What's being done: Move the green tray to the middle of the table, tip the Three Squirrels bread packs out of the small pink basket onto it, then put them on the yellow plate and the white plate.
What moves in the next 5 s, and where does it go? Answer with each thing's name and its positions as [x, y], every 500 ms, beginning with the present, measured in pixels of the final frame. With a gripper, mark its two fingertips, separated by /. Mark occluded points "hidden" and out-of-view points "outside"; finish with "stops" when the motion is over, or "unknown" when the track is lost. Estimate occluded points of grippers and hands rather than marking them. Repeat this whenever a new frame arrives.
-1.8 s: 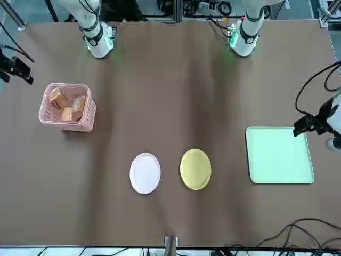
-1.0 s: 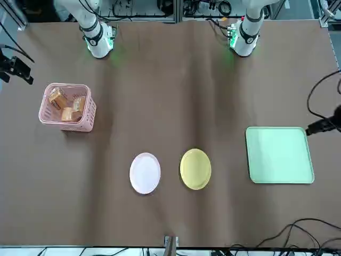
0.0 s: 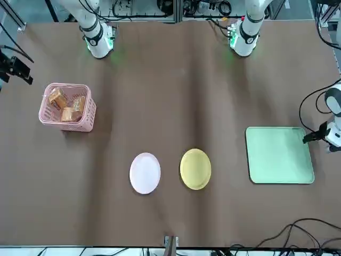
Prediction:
green tray: [279, 155] [279, 155] [279, 155] [275, 142] [272, 129] [268, 116] [252, 112] [230, 116] [205, 118] [182, 113] [170, 110]
right gripper: [303, 139]/[304, 143] [303, 139]/[304, 143] [304, 143]/[305, 146] [300, 129]/[301, 132] [296, 115]/[297, 118] [293, 101]/[293, 104] [280, 106]/[280, 109] [259, 109]/[259, 112] [232, 105]/[233, 108] [207, 97]/[207, 100] [194, 93]/[194, 96]

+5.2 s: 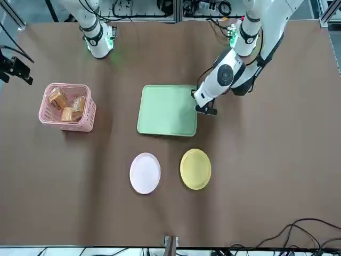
left gripper: [32, 80]/[30, 84] [35, 81]/[32, 85] [46, 86]/[43, 91] [65, 92]/[58, 96] [84, 98]/[73, 100] [93, 102]/[81, 104] [96, 105]/[84, 107] [96, 107]/[84, 108] [93, 108]/[88, 108] [91, 107]/[88, 107] [89, 105]/[86, 106]
right gripper: [192, 93]/[192, 95] [199, 104]/[199, 109] [229, 130]/[230, 134] [256, 133]/[258, 137] [284, 135]/[285, 140] [292, 136]/[294, 141] [295, 132]/[296, 137] [293, 127]/[295, 132] [290, 126]/[292, 132] [293, 118]/[295, 123] [285, 124]/[288, 129]

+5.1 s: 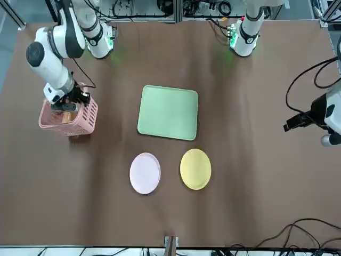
small pink basket: [69, 109] [87, 103] [104, 98] [130, 99] [155, 100] [173, 98] [178, 100] [176, 105] [181, 106] [185, 102] [188, 99]
wrapped bread pack: [68, 117] [86, 110] [103, 103] [128, 104] [152, 105] [169, 103] hidden hidden hidden hidden hidden
wrapped bread pack: hidden hidden [93, 94] [120, 96] [147, 97] [164, 96] [167, 98] [166, 104] hidden hidden hidden
wrapped bread pack: [78, 106] [94, 99] [111, 93] hidden hidden hidden hidden hidden hidden hidden hidden
left gripper: [88, 105]/[85, 106] [105, 96]/[102, 97] [121, 86]/[119, 87] [144, 87]/[142, 88] [167, 88]/[164, 89] [182, 87]/[179, 89] [183, 89]/[180, 90] [180, 95]/[177, 97] [181, 94]/[179, 96] [183, 87]/[181, 88] [184, 81]/[182, 83]

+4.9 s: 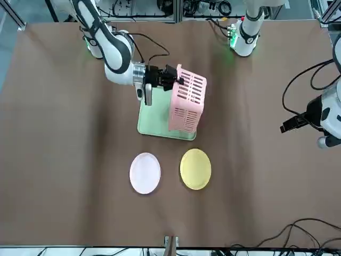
small pink basket: [188, 99] [190, 98] [192, 97] [193, 98] [194, 100] [195, 99] [192, 100] [190, 101] [188, 101] [184, 102] [182, 102]
left gripper: [184, 81]/[182, 83] [185, 79]/[184, 81] [187, 80]/[185, 82] [188, 81]/[187, 83] [190, 82]/[188, 84] [190, 81]/[188, 84] [187, 83]/[185, 86] [184, 85]/[182, 87] [177, 87]/[176, 89] [172, 89]/[170, 91] [168, 91]/[166, 93]

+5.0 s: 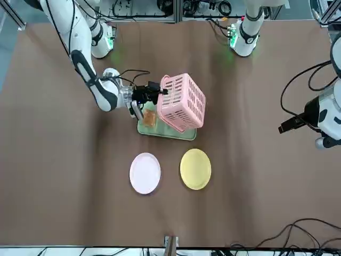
small pink basket: [182, 102] [179, 102] [177, 103] [174, 103] [170, 103] [171, 102] [173, 101] [175, 100] [178, 99] [181, 98] [184, 97]
left gripper: [168, 91]/[166, 93] [165, 91]/[163, 93] [162, 90]/[160, 92] [159, 89]/[158, 91] [157, 87]/[155, 90] [157, 86]/[156, 88] [159, 83]/[158, 86] [162, 81]/[160, 83] [165, 79]/[163, 81] [168, 79]/[167, 81] [171, 78]/[170, 80]

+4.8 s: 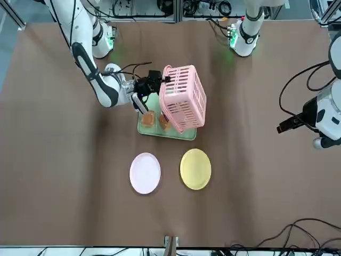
small pink basket: [183, 98] [185, 97] [188, 96] [191, 96] [194, 99] [197, 98] [198, 99] [200, 101] [200, 106] [197, 108] [196, 105]
left gripper: [170, 78]/[169, 81] [172, 78]/[170, 80] [174, 77]/[173, 79] [178, 78]/[177, 80] [181, 82]/[180, 84] [184, 80]/[183, 82] [186, 82]/[185, 84] [188, 83]/[186, 85] [188, 88]/[186, 90] [186, 90]/[184, 92] [184, 87]/[183, 89]

